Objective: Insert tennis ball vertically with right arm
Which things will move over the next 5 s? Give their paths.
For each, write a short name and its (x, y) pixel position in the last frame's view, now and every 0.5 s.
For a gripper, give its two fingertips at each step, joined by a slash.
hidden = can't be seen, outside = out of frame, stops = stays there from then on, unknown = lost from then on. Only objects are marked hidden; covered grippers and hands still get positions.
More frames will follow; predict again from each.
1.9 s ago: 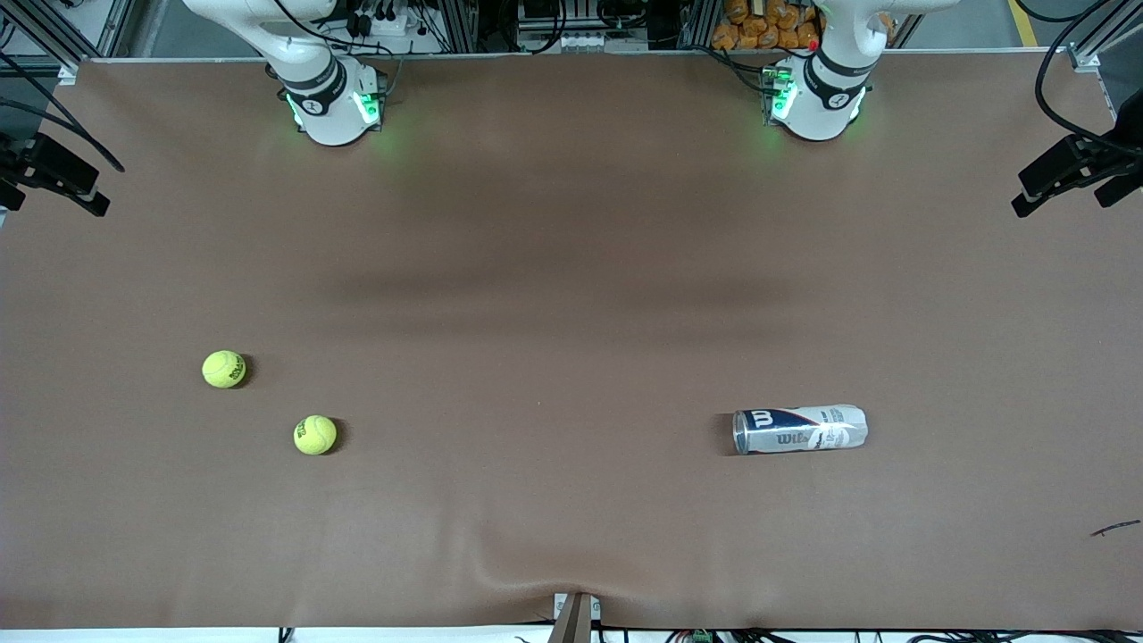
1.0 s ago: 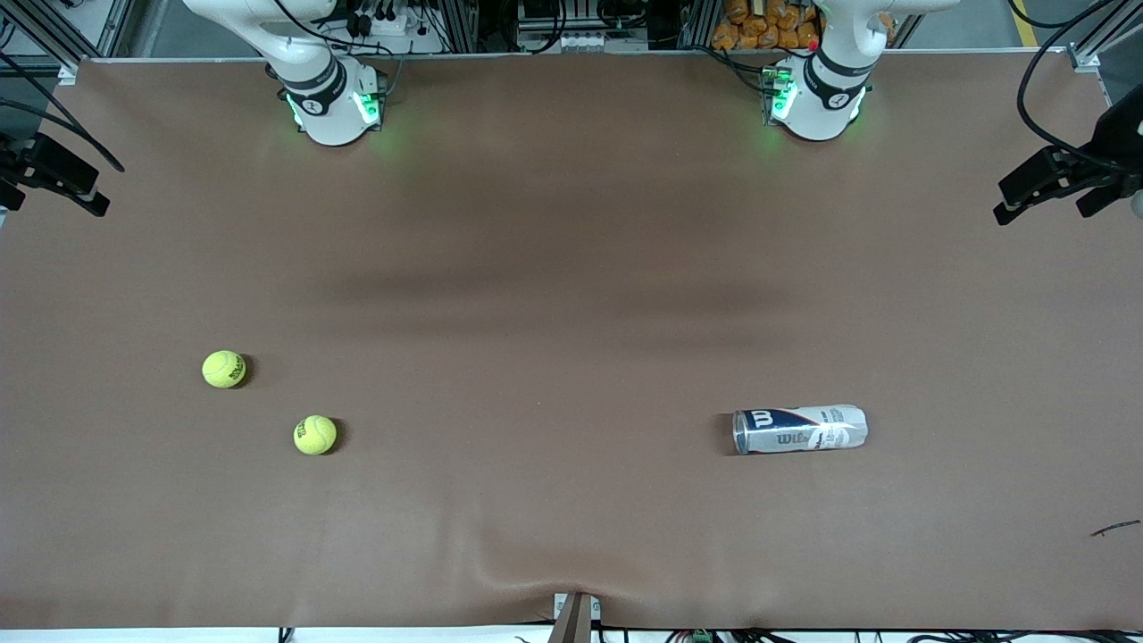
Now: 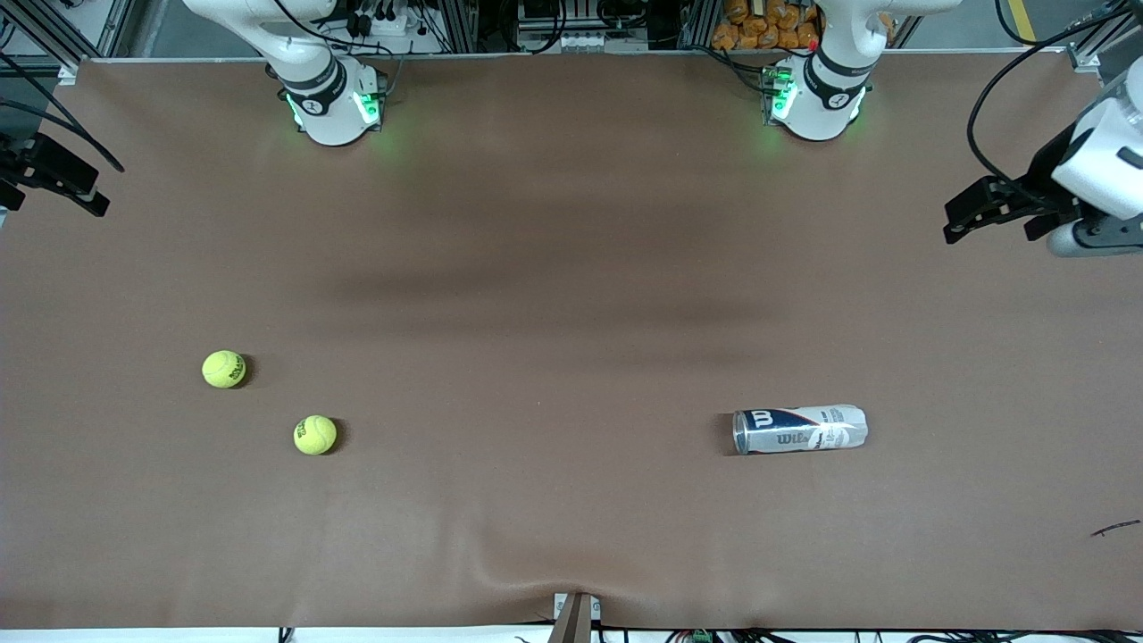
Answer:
robot's left gripper: (951, 238)/(1025, 234) (918, 256)/(989, 254) (856, 323)/(924, 333) (789, 367)/(837, 403) (786, 378)/(808, 427) (804, 394)/(814, 445) (802, 397)/(811, 446) (810, 405)/(817, 454) (815, 413)/(826, 461) (813, 418)/(825, 465) (813, 427)/(821, 461)

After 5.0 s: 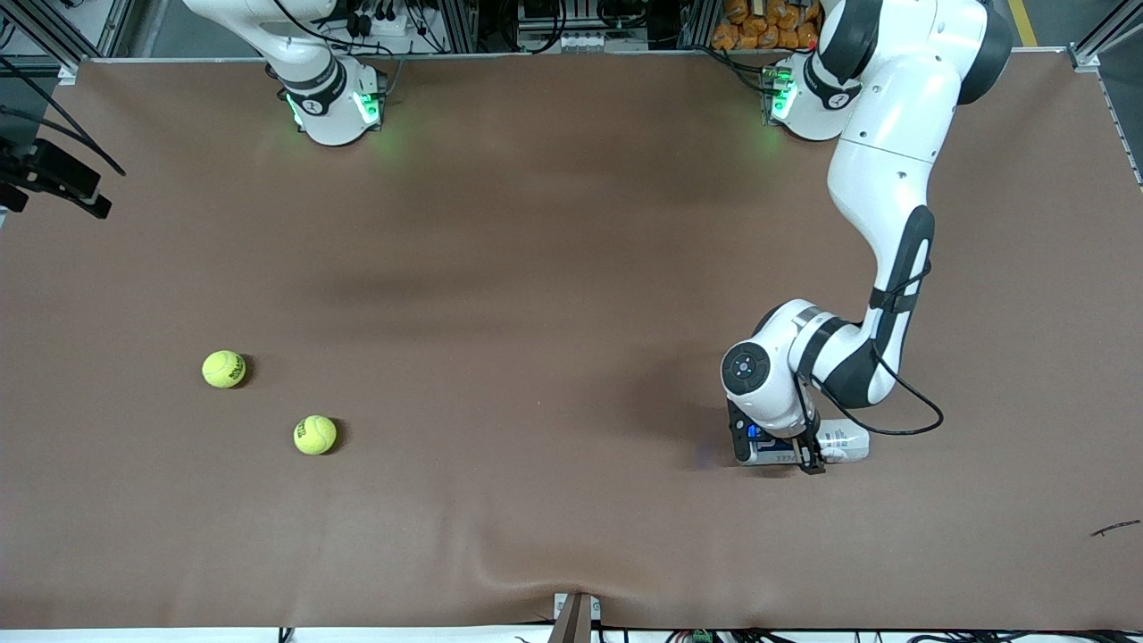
white and blue tennis ball can: (804, 441) (719, 425) (601, 394) (511, 363) (489, 353) stops
yellow tennis ball: (314, 434) (314, 434) (314, 434) (314, 434) (312, 437) (308, 440) (304, 437) (326, 413) (404, 378) (440, 349) (469, 332)
robot's left gripper: (813, 427)/(821, 461) (738, 415)/(744, 449) (603, 384)/(610, 419) (511, 355)/(523, 391) (490, 361)/(505, 393) (482, 355)/(498, 384) stops
robot's right gripper: (28, 206)/(105, 212) (80, 266)/(150, 271) (167, 371)/(226, 375) (231, 419)/(283, 421) (275, 438)/(323, 438) (294, 435)/(334, 434) (283, 439)/(318, 438) (298, 413)/(334, 420) (399, 370)/(435, 384) (434, 329)/(471, 343) (445, 318)/(482, 333)

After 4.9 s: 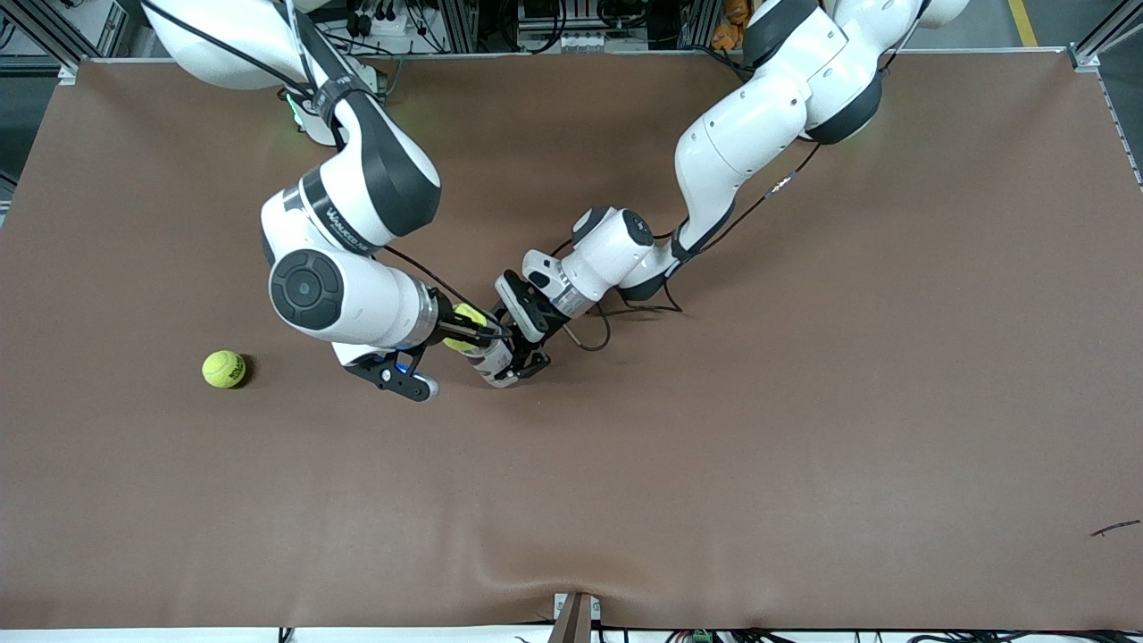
yellow tennis ball: (466, 329) (476, 339) (485, 350) (493, 359) stops
yellow tennis ball: (223, 368) (223, 368) (223, 368) (224, 368) (225, 368) (227, 368) (232, 367) (253, 364) (332, 345) (431, 329) (469, 330)
robot's right gripper: (447, 319)/(483, 332) (448, 310)/(498, 332) (364, 343)/(411, 371) (207, 371)/(260, 383) (184, 365)/(233, 367) (195, 362)/(242, 362) (208, 364)/(241, 363) (212, 370)/(244, 372) (325, 331)/(357, 345) (421, 311)/(453, 331) (456, 314)/(487, 334)

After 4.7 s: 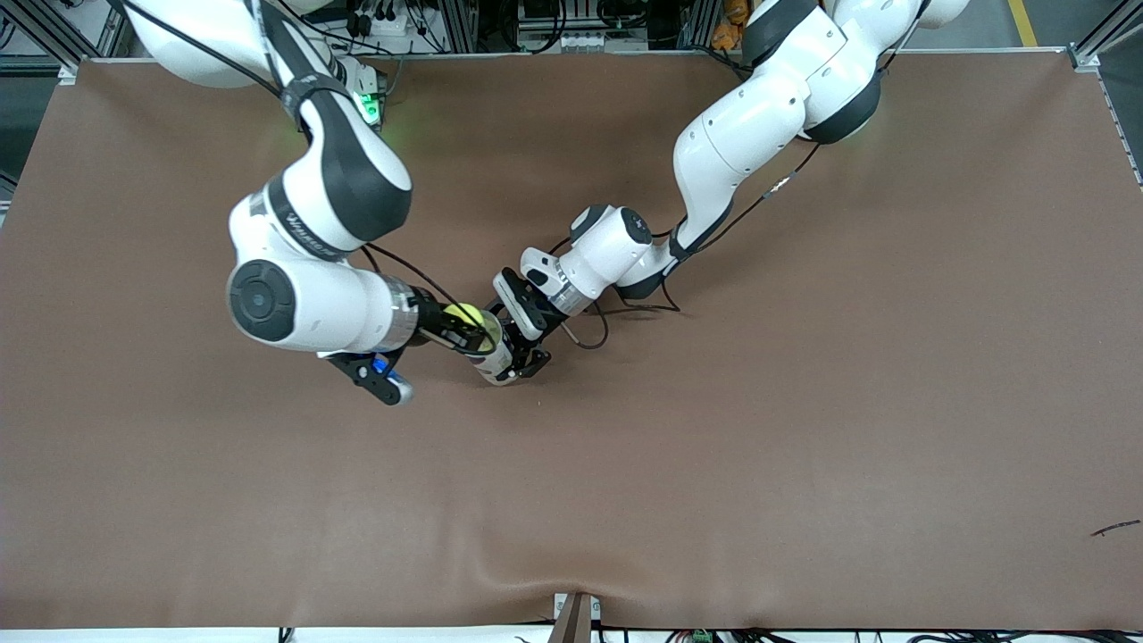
yellow tennis ball: (464, 327) (472, 333) (479, 339) stops
robot's left gripper: (475, 342)/(496, 379) (475, 342)/(497, 379) (475, 342)/(497, 379) (475, 342)/(497, 379) (475, 339)/(499, 379) (479, 335)/(503, 375) (512, 343)/(536, 380) (552, 344)/(575, 384) (609, 350)/(636, 392) (684, 385)/(724, 422) (805, 384)/(859, 411)
robot's right gripper: (447, 311)/(479, 331) (462, 316)/(499, 342) (439, 327)/(480, 362) (293, 388)/(337, 413) (141, 380)/(206, 393) (25, 236)/(104, 252) (8, 198)/(78, 210) outside/(52, 208) stops

